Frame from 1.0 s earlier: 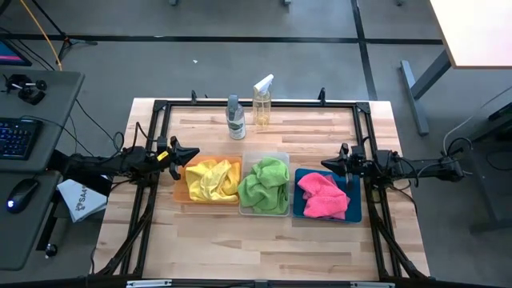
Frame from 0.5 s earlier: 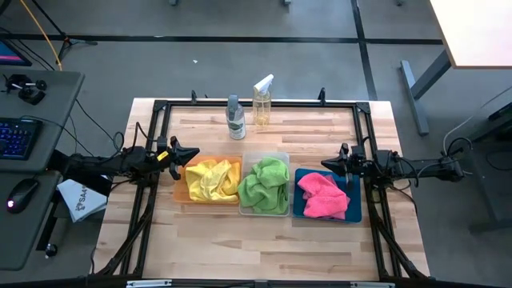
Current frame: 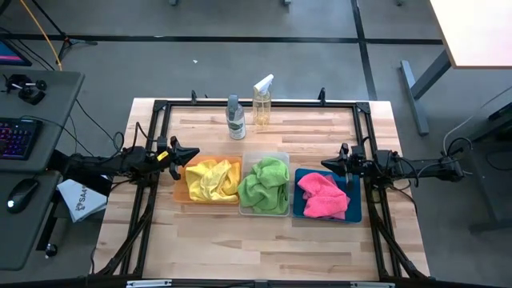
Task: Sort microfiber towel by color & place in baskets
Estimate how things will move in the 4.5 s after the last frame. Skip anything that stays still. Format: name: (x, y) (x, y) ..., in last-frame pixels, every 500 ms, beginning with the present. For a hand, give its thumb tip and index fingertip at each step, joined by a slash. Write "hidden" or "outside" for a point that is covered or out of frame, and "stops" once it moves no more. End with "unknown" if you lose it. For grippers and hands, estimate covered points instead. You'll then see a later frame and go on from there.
human hand: outside (0, 258)/(8, 246) (1, 217)/(21, 201) (2, 210)/(20, 193) (3, 203)/(19, 185) stops

